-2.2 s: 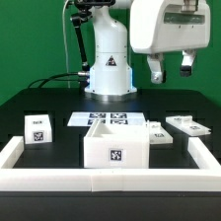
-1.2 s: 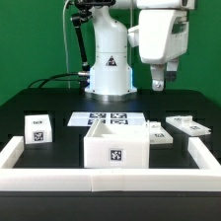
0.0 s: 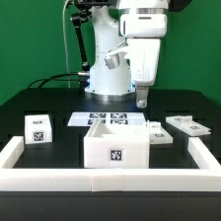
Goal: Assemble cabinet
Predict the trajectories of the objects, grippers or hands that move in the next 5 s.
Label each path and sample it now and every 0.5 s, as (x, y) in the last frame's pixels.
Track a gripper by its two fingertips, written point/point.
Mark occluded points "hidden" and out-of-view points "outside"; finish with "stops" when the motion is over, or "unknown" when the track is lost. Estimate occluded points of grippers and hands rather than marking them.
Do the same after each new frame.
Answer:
white cabinet body: (117, 145) (117, 145) (117, 145) (117, 145) (117, 145) (117, 145) (123, 147) (138, 152) (158, 154) (171, 155) (171, 155)
gripper: (142, 105)/(140, 97) (137, 112)/(136, 103) (134, 128)/(134, 118) (133, 139)/(133, 126) (133, 138)/(134, 128) (133, 133)/(133, 133) (133, 133)/(133, 133) (147, 139)/(147, 139) (171, 143)/(171, 142) (176, 143)/(175, 141) (175, 143)/(170, 130)

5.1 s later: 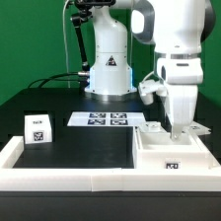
white cabinet door with handle: (188, 125) (188, 125) (188, 125) (188, 125) (188, 125) (188, 125) (188, 125) (187, 125) (179, 119) (172, 115) (171, 116)
gripper: (175, 139)/(170, 126) (184, 115)/(177, 105) (191, 119)/(184, 109) (194, 121)/(179, 114) (194, 122)/(177, 114) (199, 123)/(180, 115) (193, 125)/(182, 120) (188, 123)/(186, 122) (178, 116)/(177, 116) (172, 111)/(171, 110) (171, 113)/(171, 112)

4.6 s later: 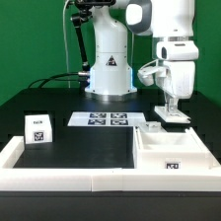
white cabinet door with handle: (172, 115) (171, 116) (170, 119) (169, 122) (170, 123) (170, 123) (169, 123) (170, 125) (172, 130) (175, 134) (177, 137)
gripper: (172, 111)/(171, 110) (170, 113)/(170, 112) (168, 117)/(167, 116) (169, 118)/(168, 118) (172, 119)/(171, 118) (170, 120)/(170, 119) (170, 120)/(169, 119) (169, 122)/(169, 121) (172, 128)/(171, 127) (175, 134)/(174, 133) (176, 135)/(175, 134)

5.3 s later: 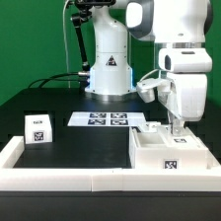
gripper: (176, 135)/(175, 134) (175, 134)/(174, 133) (175, 138)/(174, 137) (176, 138)/(174, 136) (182, 137)/(173, 128) (183, 111)/(171, 104) (179, 111)/(165, 104) (170, 115)/(151, 107) (166, 117)/(149, 109) (163, 125)/(147, 116) (163, 133)/(148, 122)

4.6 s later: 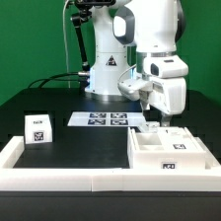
white cabinet door with handle: (156, 132) (156, 132) (154, 132) (153, 132) (147, 123) (144, 119) (140, 117) (139, 117) (138, 121) (141, 121) (141, 122)
gripper: (163, 127)/(147, 118) (162, 134)/(149, 124) (156, 131)/(152, 128) (154, 130)/(153, 129) (147, 122)/(146, 121) (145, 116)/(144, 115) (140, 113)/(140, 112) (139, 114)/(139, 113) (138, 117)/(138, 116) (141, 118)/(141, 117) (141, 118)/(141, 117)

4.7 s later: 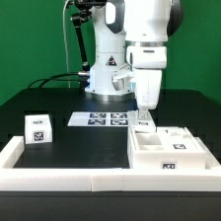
white cabinet door with handle: (142, 122) (141, 122) (141, 122) (140, 122) (139, 122) (141, 123) (143, 125) (145, 131) (146, 133) (148, 140) (148, 142)
gripper: (142, 118)/(142, 117) (142, 118)/(142, 117) (141, 119)/(140, 118) (142, 118)/(142, 118) (140, 119)/(139, 118) (142, 119)/(142, 118) (141, 123)/(141, 122) (142, 128)/(142, 127) (143, 128)/(143, 127) (147, 137)/(146, 136) (147, 139)/(146, 138)

